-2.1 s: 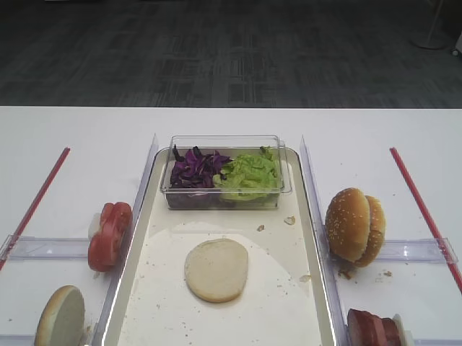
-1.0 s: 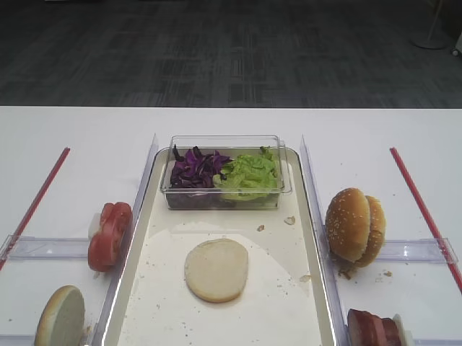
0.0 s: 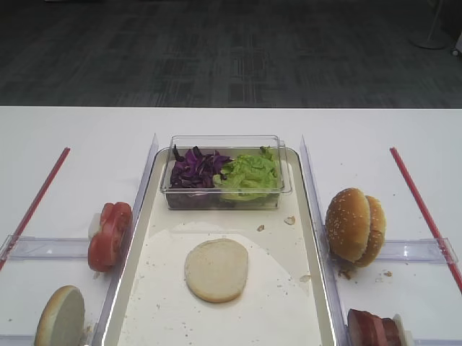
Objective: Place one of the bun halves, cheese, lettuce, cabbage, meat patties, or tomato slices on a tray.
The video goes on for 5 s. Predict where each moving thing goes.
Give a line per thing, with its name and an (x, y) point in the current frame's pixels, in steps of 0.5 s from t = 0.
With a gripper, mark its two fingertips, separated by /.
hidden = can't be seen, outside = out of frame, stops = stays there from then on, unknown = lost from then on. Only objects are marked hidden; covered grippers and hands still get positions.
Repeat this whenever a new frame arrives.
robot's right gripper: outside outside outside outside outside (426, 181)/outside (407, 158)/(455, 157) (407, 158)/(455, 158) (404, 158)/(453, 159) (358, 162)/(406, 162) (287, 147)/(333, 147)

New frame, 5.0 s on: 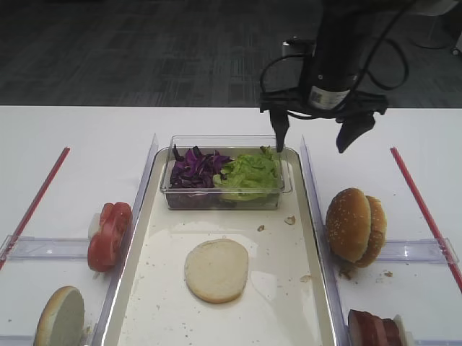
green lettuce leaf: (248, 173) (248, 173) (248, 173) (248, 173) (248, 173) (248, 173) (249, 173) (249, 174) (248, 171) (248, 160) (239, 154)
robot's right gripper: (287, 147)/(333, 147) (232, 150)/(271, 149) (229, 156)/(267, 155) (233, 165)/(268, 164) (238, 170)/(267, 168) (243, 169)/(267, 167) (247, 169)/(263, 168) (253, 169)/(256, 169) (244, 156)/(247, 156) (239, 136)/(242, 136) (233, 128)/(236, 128)

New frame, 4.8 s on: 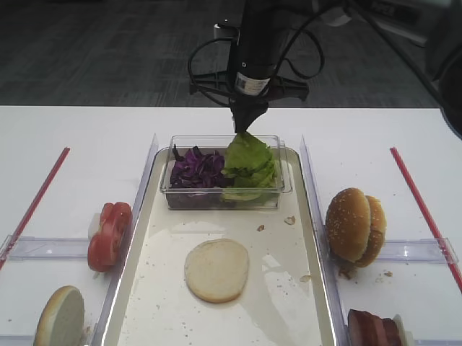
green lettuce leaf: (246, 152) (224, 158) (217, 192) (211, 226) (217, 260) (219, 281) (217, 283) (219, 279) stops
robot's right gripper: (236, 129)/(239, 129) (214, 132)/(217, 132) (224, 167)/(228, 167) (195, 195)/(199, 194) (218, 256)/(222, 256) (205, 244)/(209, 243) (210, 253)/(214, 253) (191, 257)/(233, 249) (186, 258)/(239, 248) (182, 238)/(235, 229) (190, 210)/(243, 202)

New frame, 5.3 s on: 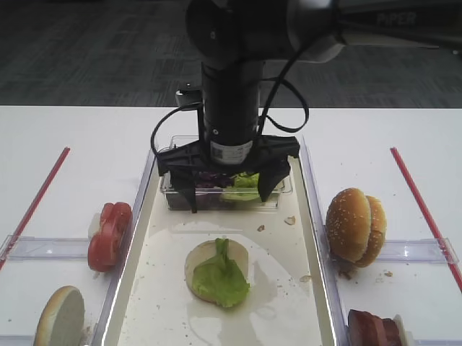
robot's right gripper: (202, 206)/(253, 197) (272, 169)/(319, 165) (353, 146)/(401, 146) (392, 143)/(441, 142) (386, 145)/(434, 145) (406, 191)/(457, 191) (454, 241)/outside outside outside outside outside

